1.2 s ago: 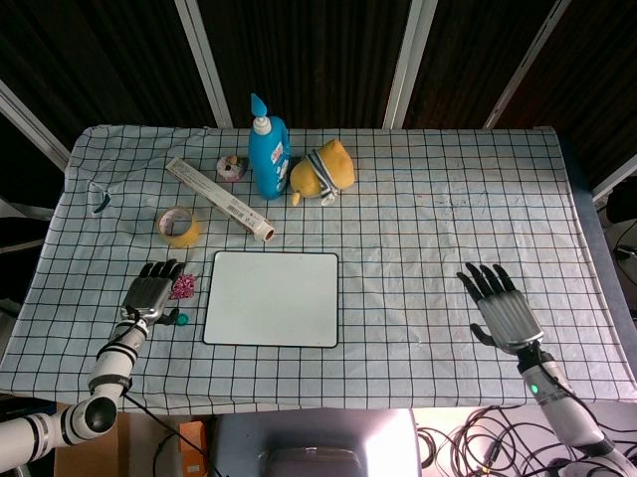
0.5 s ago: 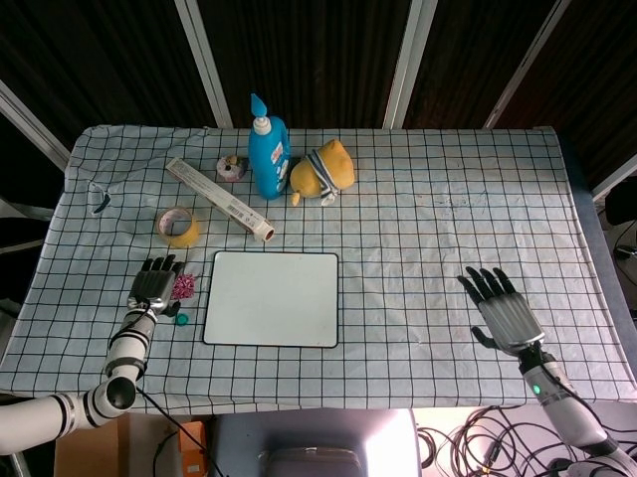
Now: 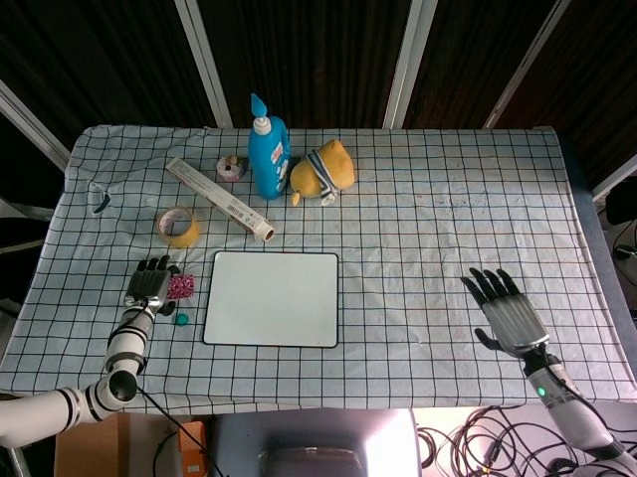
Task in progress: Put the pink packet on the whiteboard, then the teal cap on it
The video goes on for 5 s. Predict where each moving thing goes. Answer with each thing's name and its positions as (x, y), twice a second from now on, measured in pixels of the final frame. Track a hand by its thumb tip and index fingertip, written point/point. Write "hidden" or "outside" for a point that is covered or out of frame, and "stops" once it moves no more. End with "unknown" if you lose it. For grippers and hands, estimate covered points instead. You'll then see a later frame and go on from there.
pink patterned packet: (176, 287) (177, 287) (191, 293) (227, 303) (252, 308) stops
teal cap: (182, 319) (182, 319) (182, 319) (182, 319) (182, 319) (182, 319) (182, 319) (182, 319) (183, 322) (192, 318) (224, 309)
left robot hand: (174, 301)/(178, 271) (174, 298)/(177, 274) (186, 301)/(190, 279) (222, 311)/(227, 289) (242, 320)/(252, 290) (218, 325)/(230, 289) (177, 325)/(183, 302) (177, 329)/(182, 309) (179, 329)/(183, 312) (188, 325)/(192, 308) (220, 316)/(225, 299)
right robot hand: (476, 329)/(462, 277) (478, 329)/(464, 277) (477, 330)/(463, 278) (479, 333)/(466, 280) (483, 334)/(470, 281) (477, 336)/(464, 284) (469, 340)/(455, 288) (469, 341)/(455, 289) (470, 339)/(457, 288) (473, 338)/(460, 286) (479, 335)/(467, 283)

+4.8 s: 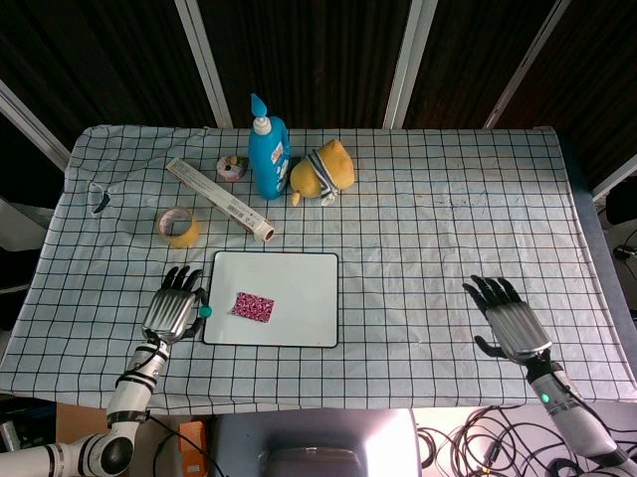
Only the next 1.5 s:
teal cap: (205, 311) (253, 307) stops
left robot hand: (201, 318)/(206, 300) (249, 314)/(253, 296) (251, 314)/(262, 272) (190, 325)/(201, 274)
right robot hand: (476, 337)/(463, 284) (484, 333)/(474, 280) (488, 334)/(478, 281) (506, 346)/(499, 289)

